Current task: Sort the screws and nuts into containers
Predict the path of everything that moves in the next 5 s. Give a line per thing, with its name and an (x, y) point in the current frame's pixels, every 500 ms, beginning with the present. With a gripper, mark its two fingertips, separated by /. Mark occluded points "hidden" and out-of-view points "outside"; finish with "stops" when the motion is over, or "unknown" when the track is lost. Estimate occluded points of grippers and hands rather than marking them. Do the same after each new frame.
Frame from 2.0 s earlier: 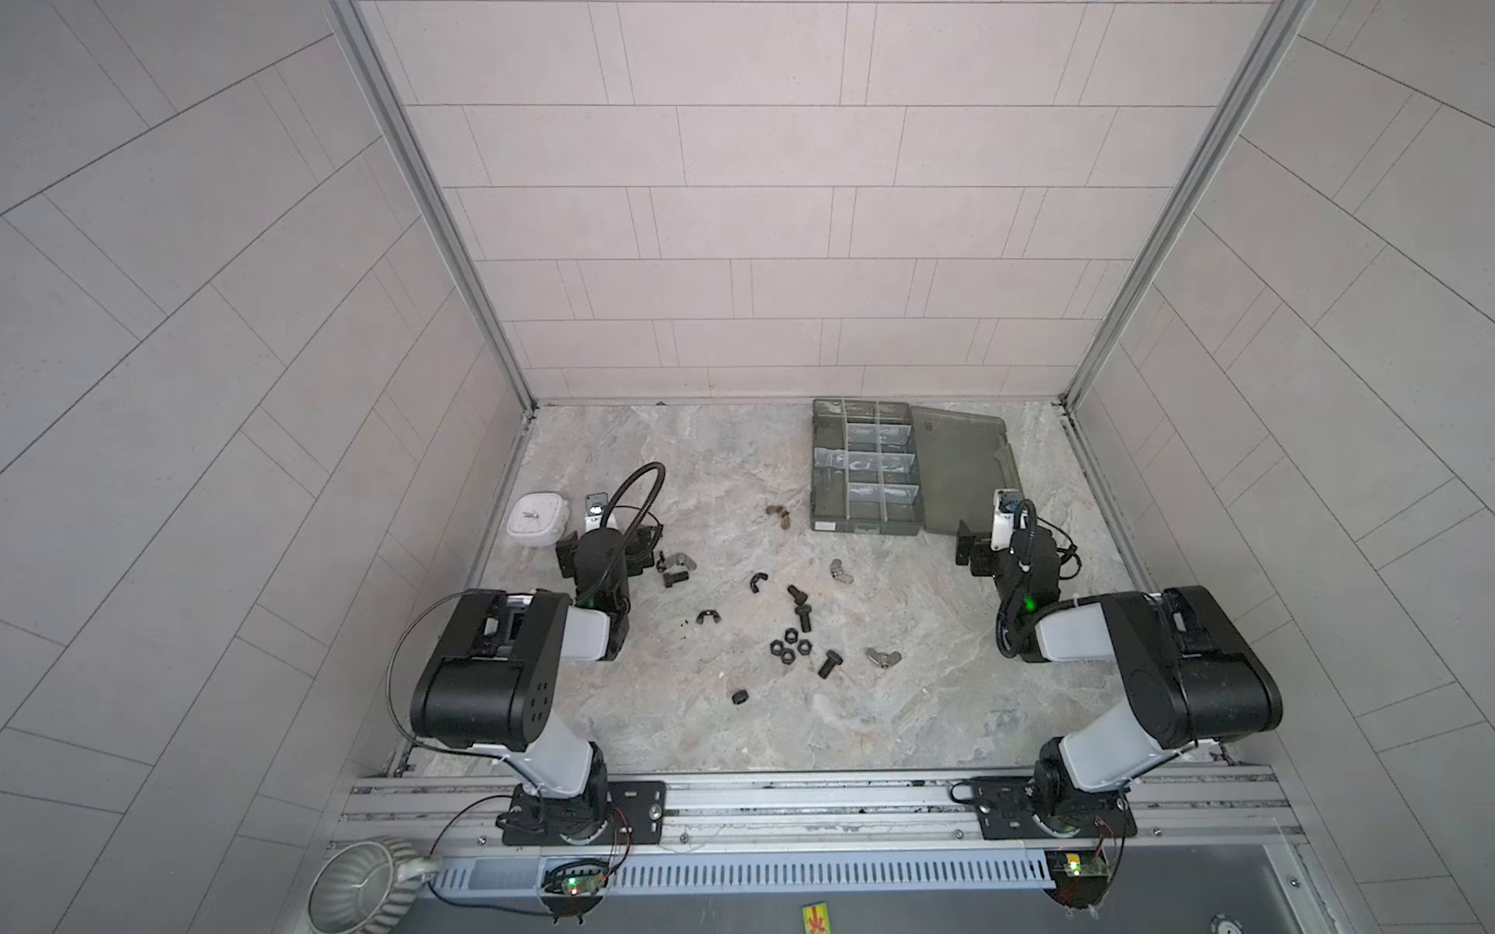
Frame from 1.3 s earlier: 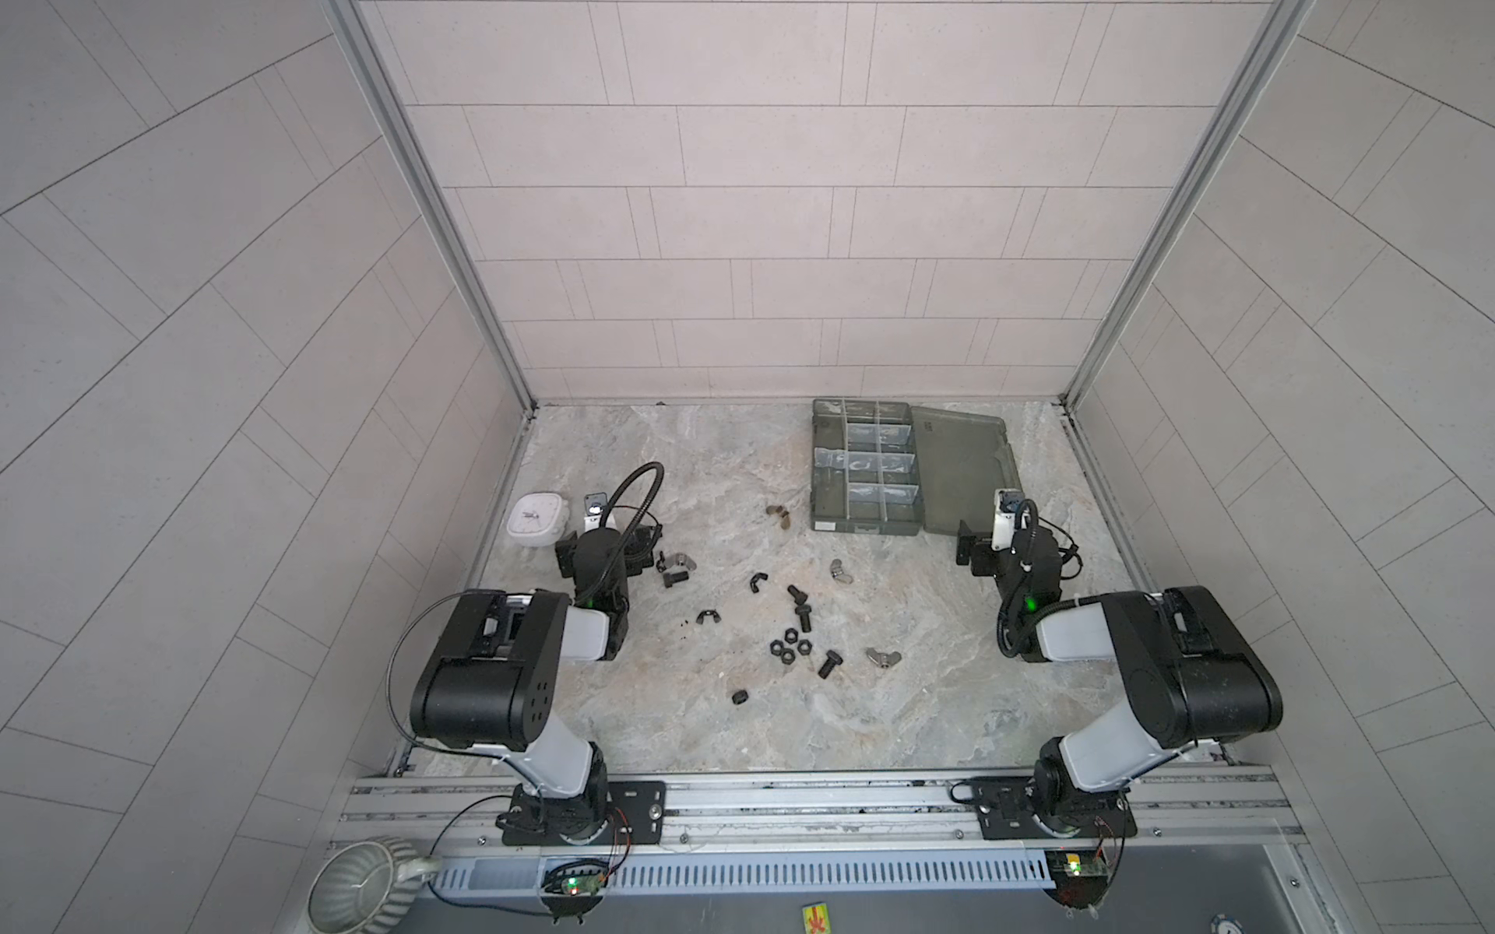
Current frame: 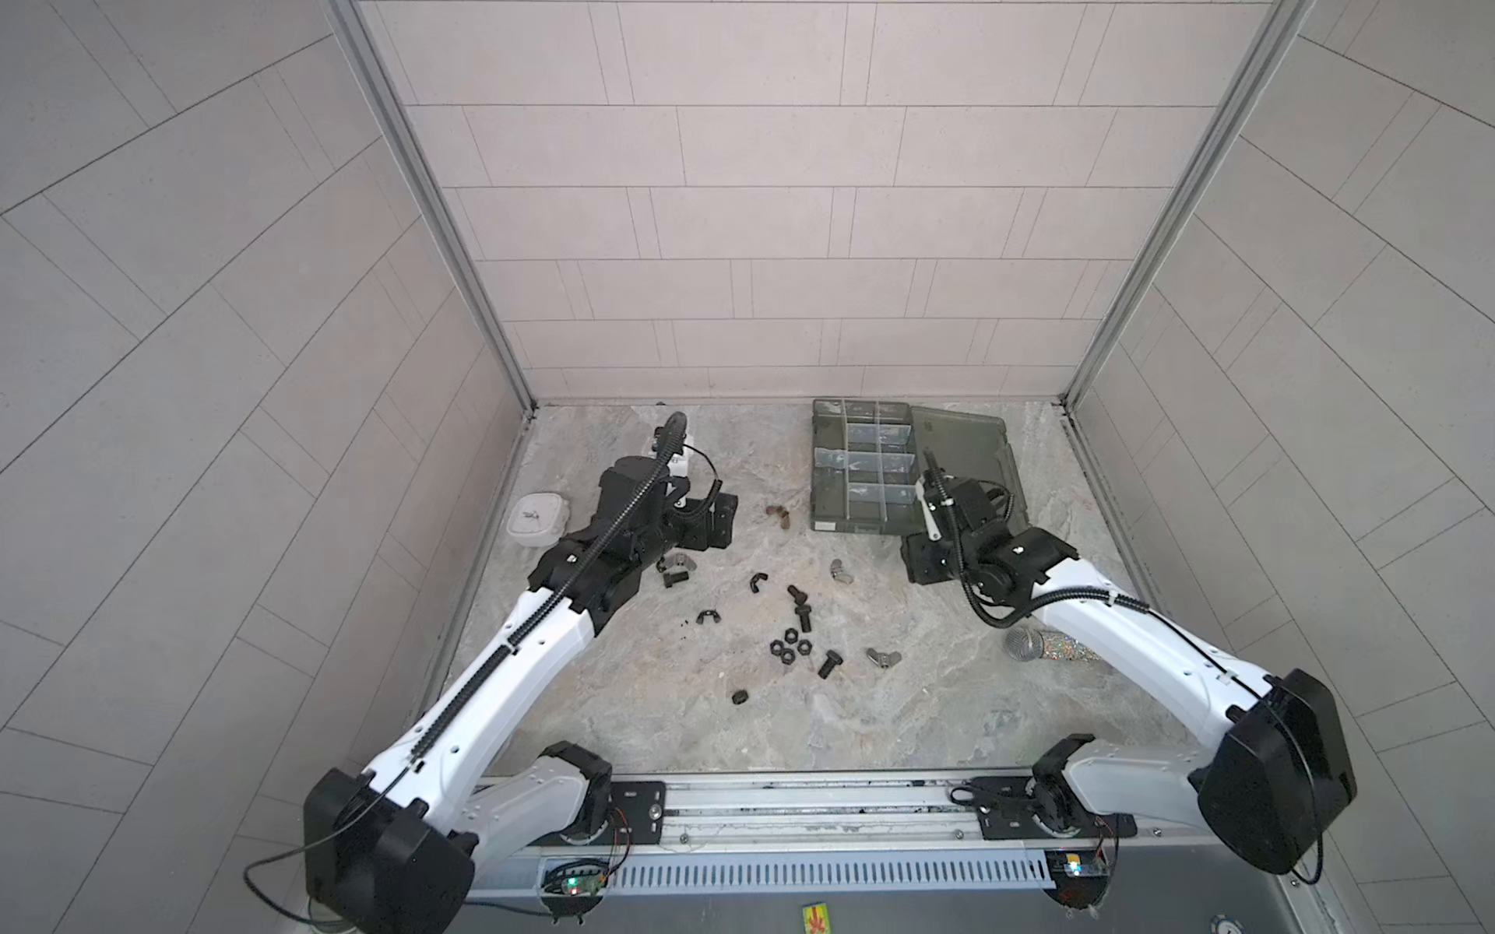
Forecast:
silver wing nut: (839, 570) hidden hidden hidden hidden hidden hidden hidden hidden hidden (899, 511)
left gripper: (710, 537)/(722, 518) (707, 546)/(720, 526) (705, 552)/(720, 531) (705, 553)/(720, 532) (709, 552)/(723, 531) (720, 531)/(734, 510) (761, 507)/(776, 489) (816, 522)/(831, 504) (816, 547)/(834, 529) (792, 576)/(811, 556) (775, 595)/(796, 570)
right gripper: (923, 579)/(909, 558) (877, 585)/(862, 564) (847, 586)/(831, 566) (838, 580)/(824, 563) (838, 579)/(827, 566) (843, 555)/(833, 544) (878, 513)/(869, 502) (901, 501)/(892, 492) (903, 532)/(888, 518) (902, 596)/(885, 581) (899, 654)/(882, 637)

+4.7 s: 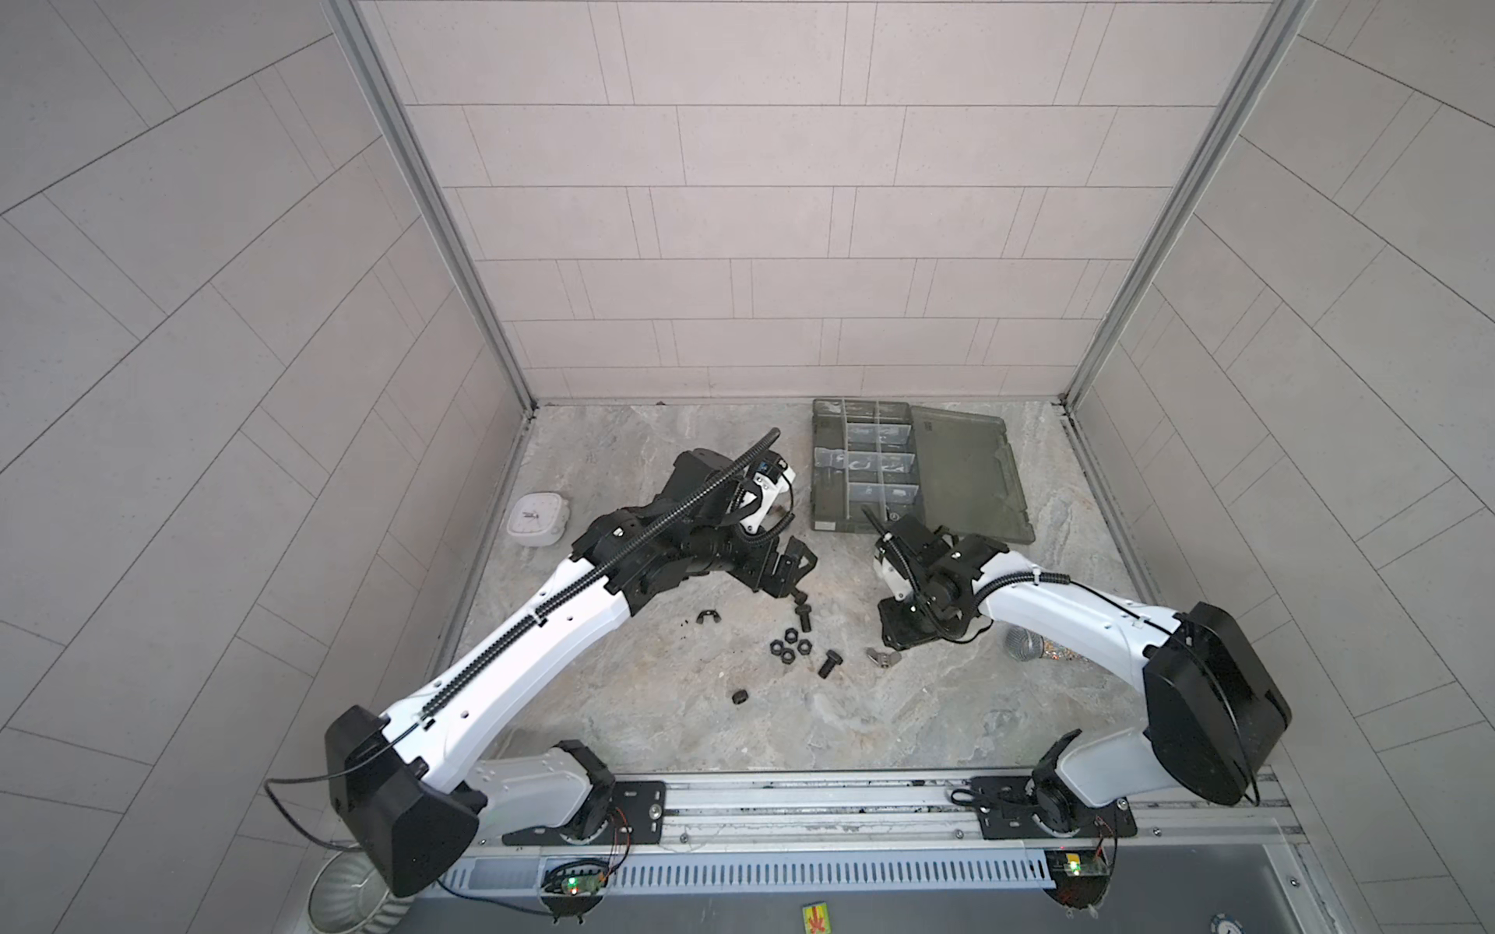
silver wing nut: (883, 656) hidden hidden hidden hidden hidden hidden hidden (902, 516) (903, 516) hidden
left gripper: (780, 591)/(801, 567) (773, 597)/(794, 572) (766, 603)/(787, 576) (764, 605)/(785, 577) (762, 605)/(782, 577) (762, 598)/(782, 570) (764, 585)/(785, 560) (766, 580)/(785, 554) (764, 567)/(782, 544) (742, 582)/(759, 555) (702, 582)/(716, 555)
right gripper: (902, 647)/(885, 630) (898, 658)/(880, 640) (893, 669)/(875, 649) (885, 668)/(869, 649) (881, 665)/(871, 654) (864, 637)/(855, 626) (878, 542)/(869, 533) (891, 500)/(881, 490) (897, 504)/(881, 490) (836, 516)/(820, 500) (788, 523)/(772, 507)

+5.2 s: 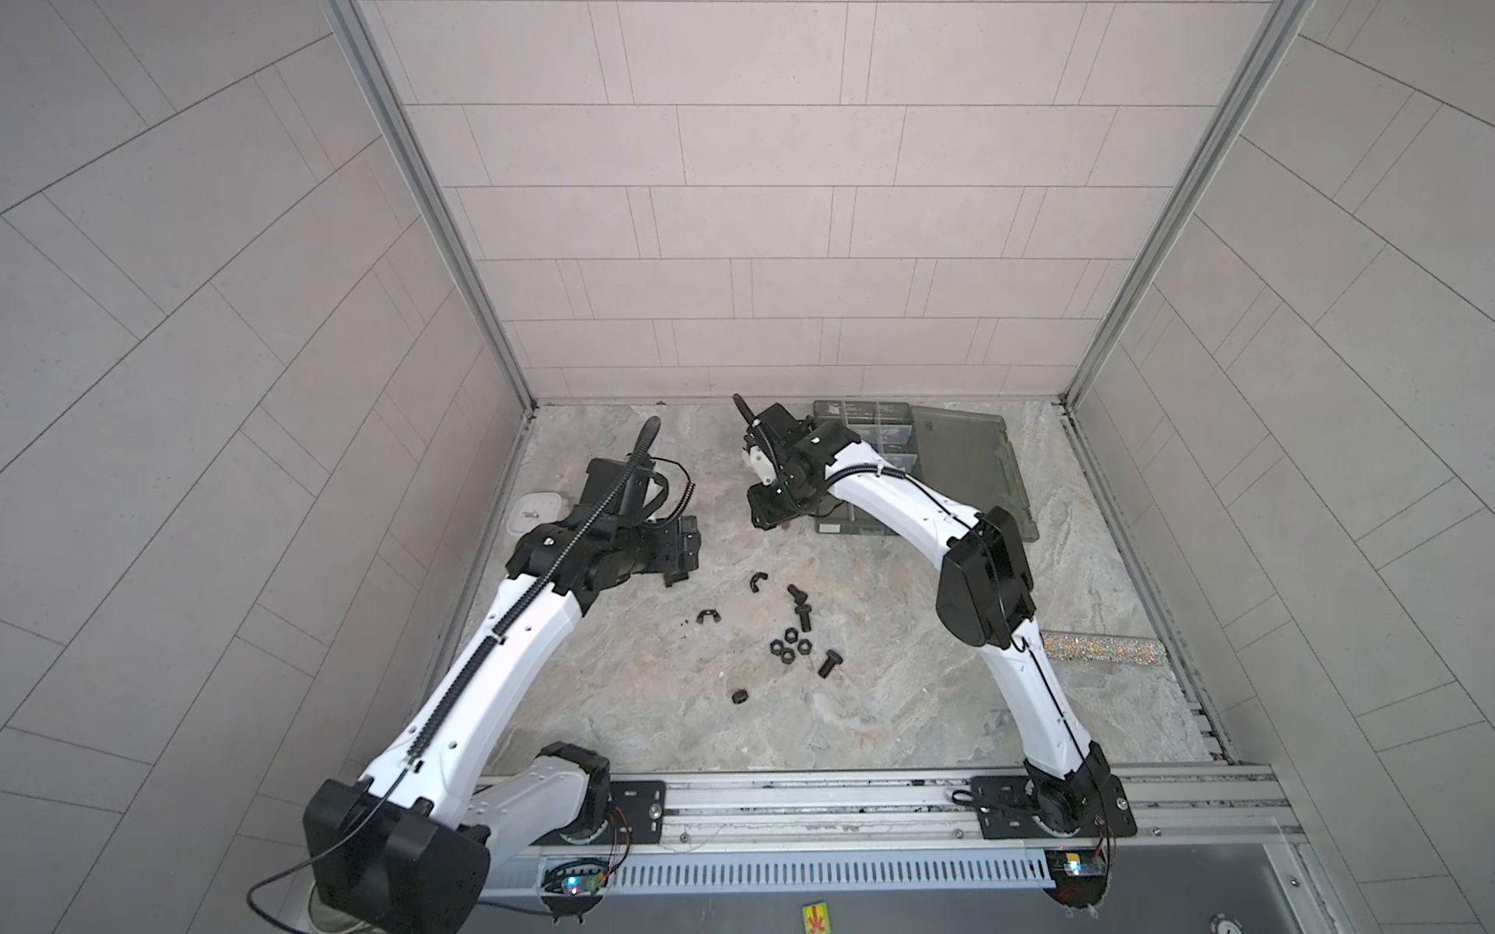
left gripper: (677, 577)/(689, 551) (673, 565)/(703, 556) (669, 566)/(699, 556) (666, 567)/(696, 556) (669, 566)/(696, 555) (671, 562)/(695, 553) (672, 557)/(693, 552) (674, 556)/(691, 551) (682, 551)/(698, 546) (776, 490)/(792, 486) (860, 493)/(876, 488)
right gripper: (771, 525)/(755, 509) (834, 551)/(820, 530) (859, 548)/(842, 529) (881, 544)/(862, 525) (883, 548)/(865, 530) (885, 546)/(867, 528) (885, 545)/(867, 528) (885, 544)/(867, 528) (890, 549)/(871, 532) (932, 572)/(913, 553) (962, 598)/(944, 574)

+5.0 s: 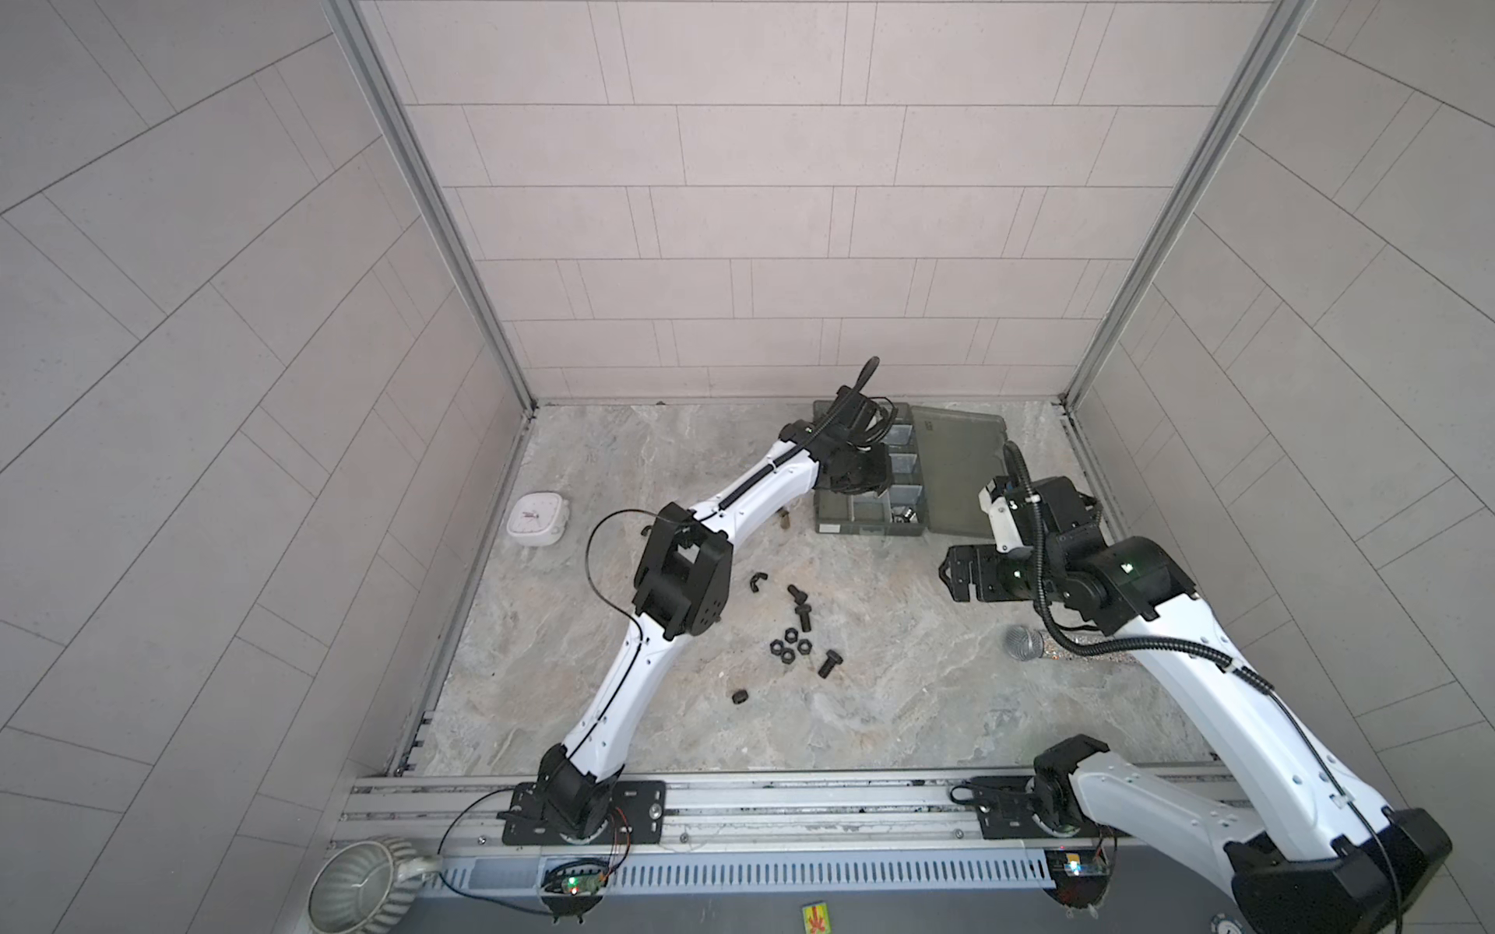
left gripper: (860, 493)/(876, 488) (889, 505)/(905, 498) (891, 507)/(913, 498) (871, 501)/(897, 491) (708, 549)/(726, 535) (673, 563)/(687, 546) (661, 561)/(673, 542) (655, 559)/(665, 538) stops
right gripper: (962, 598)/(944, 574) (975, 610)/(956, 585) (978, 612)/(959, 586) (969, 602)/(951, 577) (899, 560)/(883, 542) (822, 516)/(808, 500) (795, 518)/(779, 500) stops

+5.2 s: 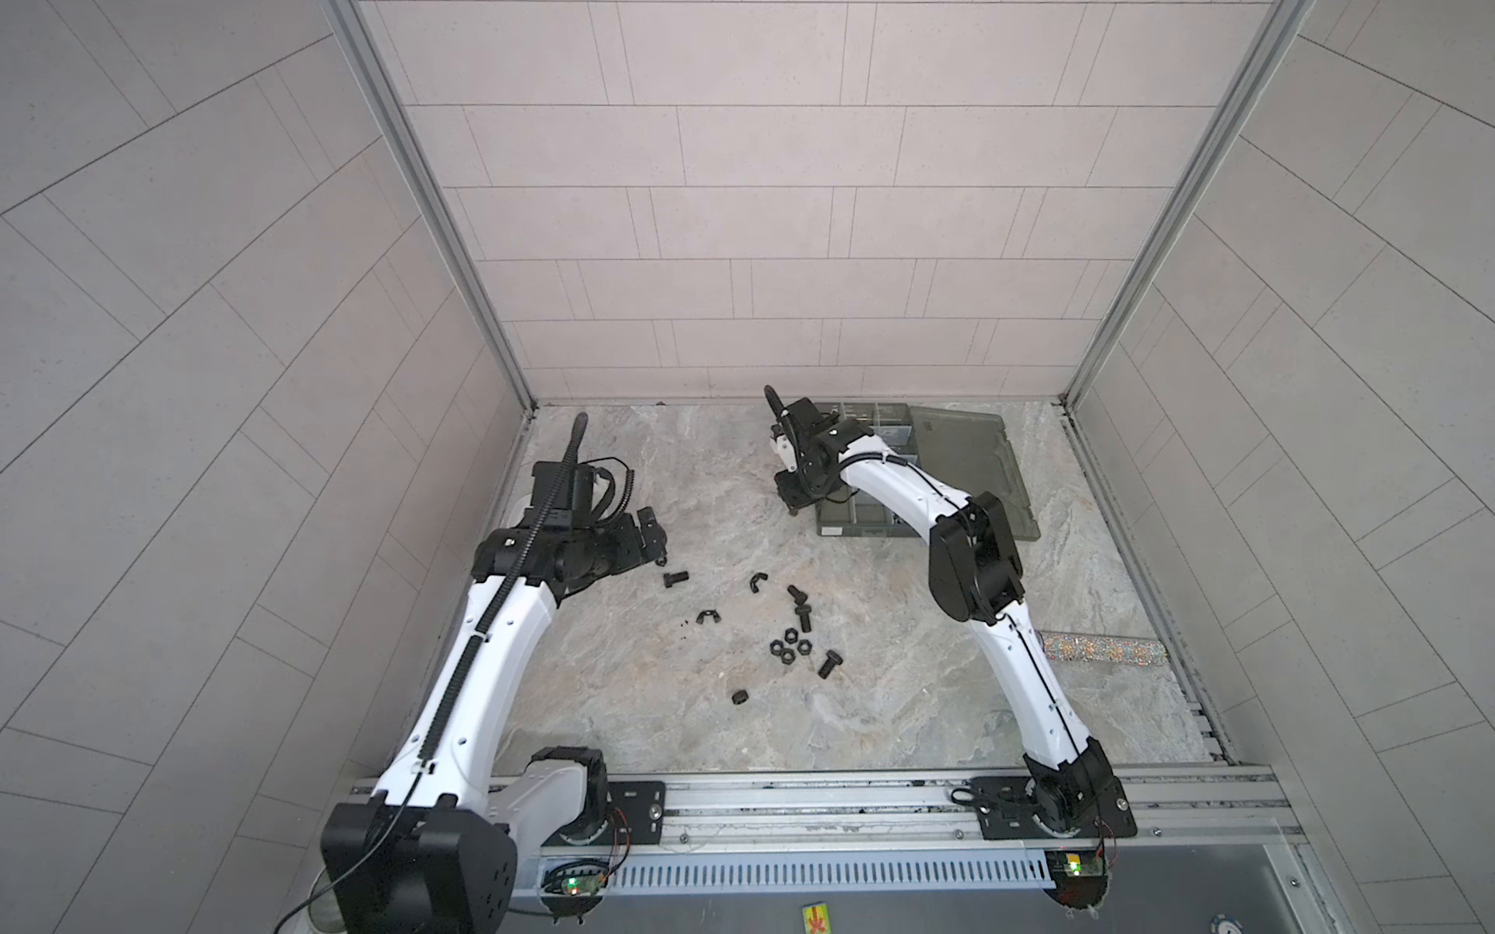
left gripper: (649, 558)/(659, 537) (658, 543)/(669, 525) (661, 535)/(673, 518) (661, 532)/(673, 516) (665, 534)/(678, 518) (673, 537)/(687, 521) (729, 581)/(741, 563) (750, 595)/(766, 572) (754, 592)/(768, 572) (757, 587)/(767, 573) (763, 567)/(770, 558)
right gripper: (794, 507)/(785, 497) (861, 464)/(852, 455) (906, 483)/(897, 474) (906, 481)/(897, 472) (906, 475)/(889, 458) (906, 472)/(888, 451) (930, 567)/(911, 549) (930, 574)/(906, 551) (914, 553)/(893, 532) (937, 572)/(913, 549) (950, 579)/(927, 556)

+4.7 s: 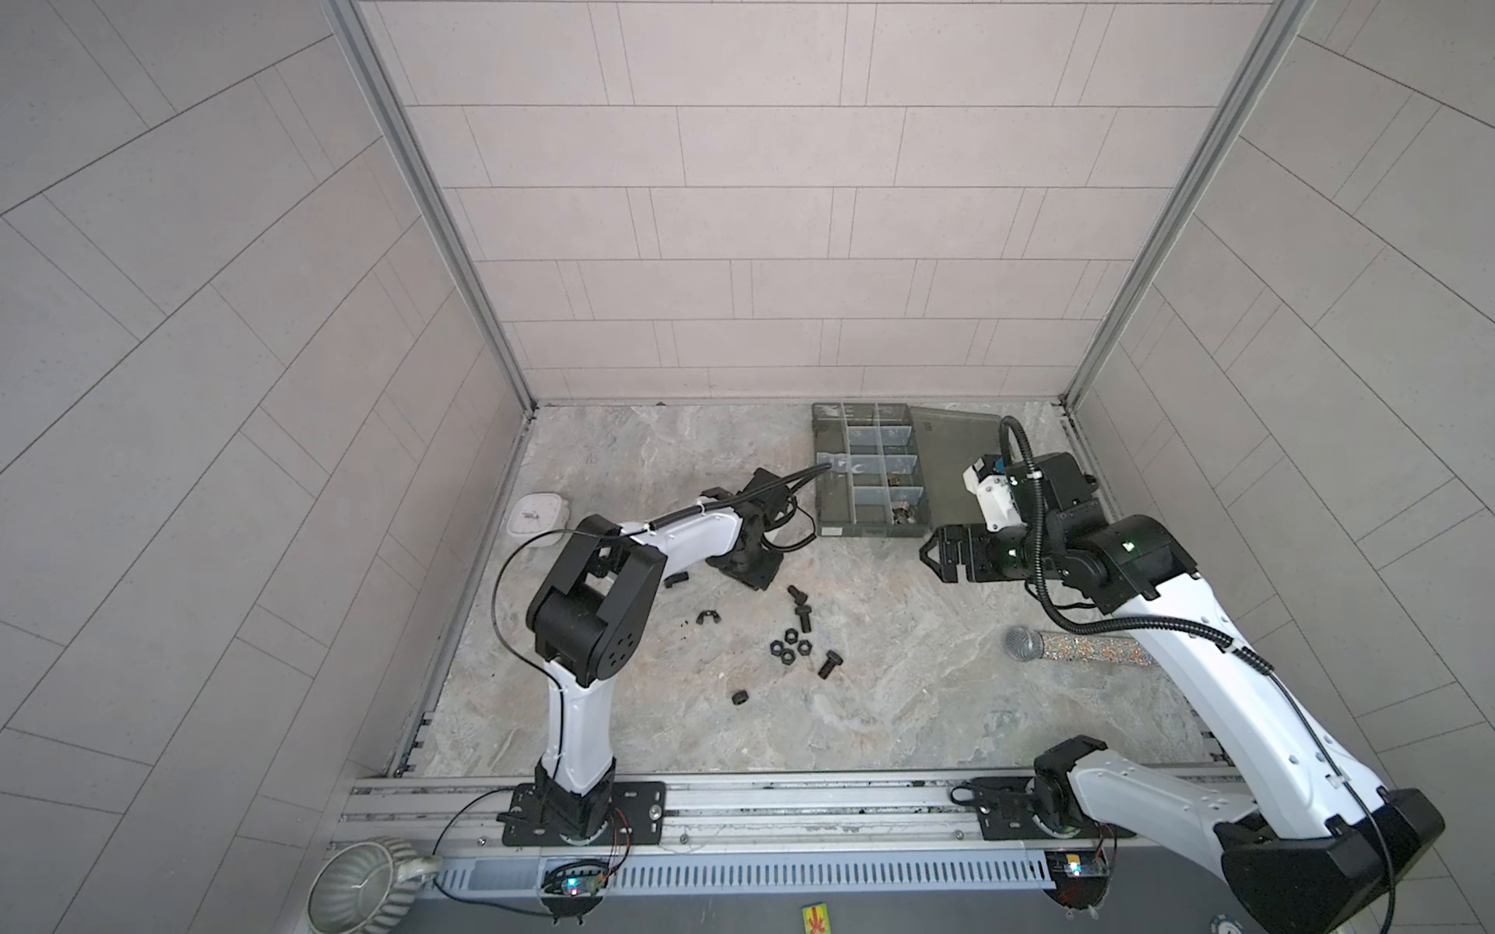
left gripper: (759, 584)/(766, 574) (766, 556)/(773, 546) (820, 527)/(827, 517) (860, 511)/(867, 502) (865, 514)/(878, 500) (841, 529)/(856, 511) (774, 589)/(791, 574) (694, 626)/(722, 623) (691, 621)/(717, 619) (689, 616)/(713, 614) (688, 609)/(714, 607)
right gripper: (946, 579)/(923, 556) (953, 579)/(930, 556) (965, 578)/(941, 554) (974, 577)/(951, 553) (979, 578)/(958, 555) (976, 576)/(954, 554) (961, 578)/(936, 556) (939, 581)/(911, 560) stops

